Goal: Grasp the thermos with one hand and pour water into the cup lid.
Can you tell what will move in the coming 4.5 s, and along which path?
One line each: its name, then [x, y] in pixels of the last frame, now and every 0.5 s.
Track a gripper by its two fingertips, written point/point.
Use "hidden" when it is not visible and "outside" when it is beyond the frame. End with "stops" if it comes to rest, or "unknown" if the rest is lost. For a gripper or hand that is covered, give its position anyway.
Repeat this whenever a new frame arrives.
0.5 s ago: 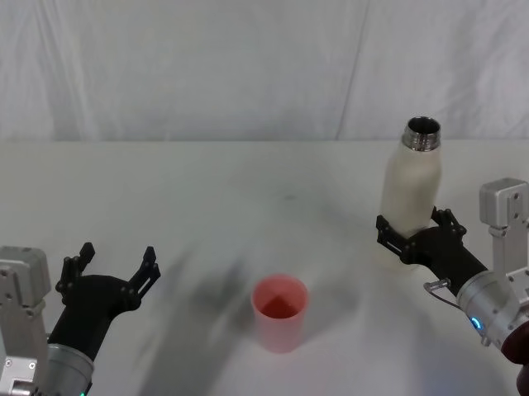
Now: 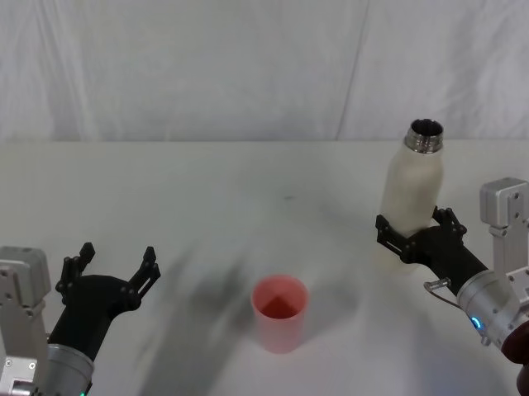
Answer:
robot's right gripper: [378, 214]/[424, 202] [378, 214]/[424, 202] [384, 228]/[430, 216] [383, 239]/[429, 226] [400, 241]/[449, 230] [401, 226]/[454, 213] [381, 236]/[434, 218] [375, 241]/[428, 222] stops

